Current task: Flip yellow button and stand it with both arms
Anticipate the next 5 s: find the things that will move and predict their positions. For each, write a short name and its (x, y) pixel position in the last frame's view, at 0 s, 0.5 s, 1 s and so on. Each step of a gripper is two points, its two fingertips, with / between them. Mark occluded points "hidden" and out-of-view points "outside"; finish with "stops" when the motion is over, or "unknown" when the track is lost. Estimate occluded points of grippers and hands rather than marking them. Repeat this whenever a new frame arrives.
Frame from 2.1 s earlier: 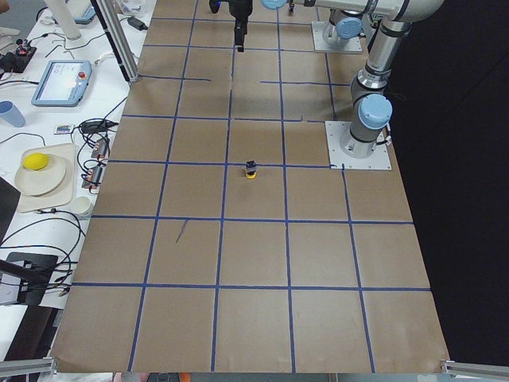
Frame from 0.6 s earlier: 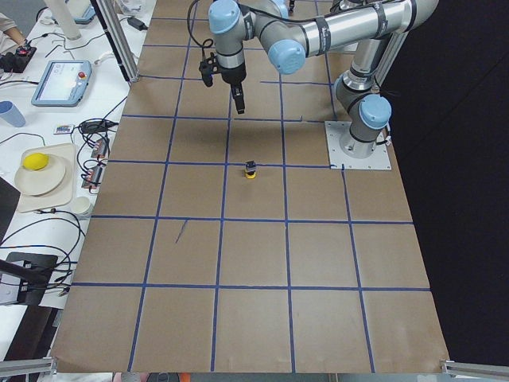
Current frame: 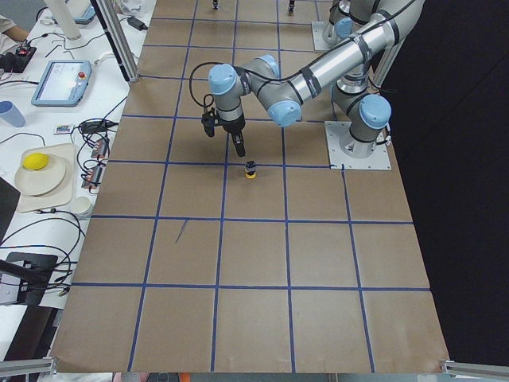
yellow button with black body: (251, 169) (251, 169) (251, 169) (251, 169) (251, 169) (251, 162) (251, 133) (251, 104) hidden hidden hidden
robot's left gripper: (243, 156)/(239, 139) (253, 173)/(248, 156) (256, 174)/(249, 158) (255, 172)/(249, 159) (254, 169)/(251, 163) (252, 165)/(250, 158) (252, 141)/(248, 135) (253, 102)/(248, 97) (256, 63)/(250, 60) (259, 36)/(252, 34) (255, 20)/(247, 19)

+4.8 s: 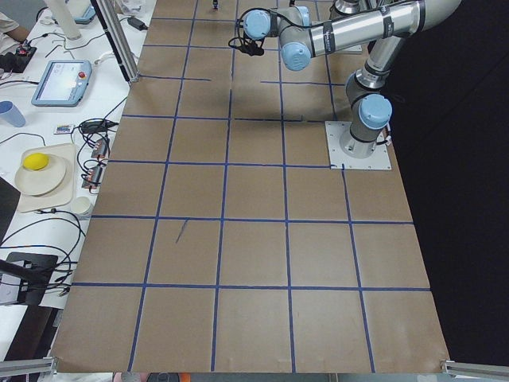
robot's left gripper: (257, 28)/(249, 27) (255, 12)/(247, 12) (255, 5)/(247, 5) outside/(246, 0) outside outside outside stops
robot's right gripper: outside outside outside outside outside outside (245, 0)/outside outside outside stops

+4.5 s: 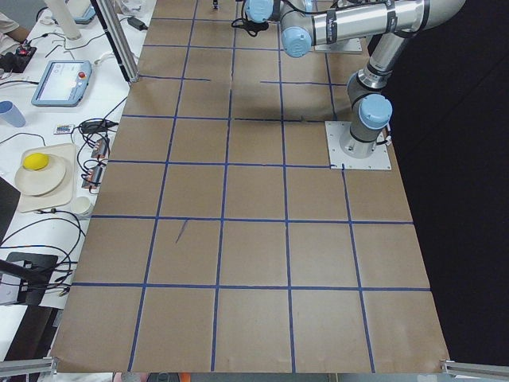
robot's left gripper: outside outside outside outside (266, 15)/(250, 8) (271, 32)/(259, 19) (273, 42)/(269, 28) (266, 51)/(269, 37) (249, 58)/(254, 43) (257, 58)/(257, 42) (264, 59)/(263, 43)
robot's right gripper: outside outside outside outside (244, 1)/(252, 3) (250, 3)/(253, 2) outside outside outside outside outside

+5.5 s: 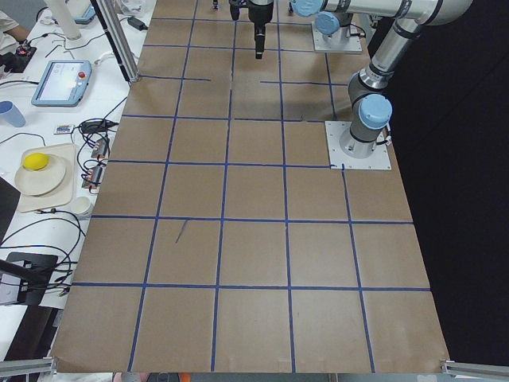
robot's right gripper: outside outside outside (244, 1)/outside (244, 2)/outside (242, 0)/outside outside outside outside outside outside

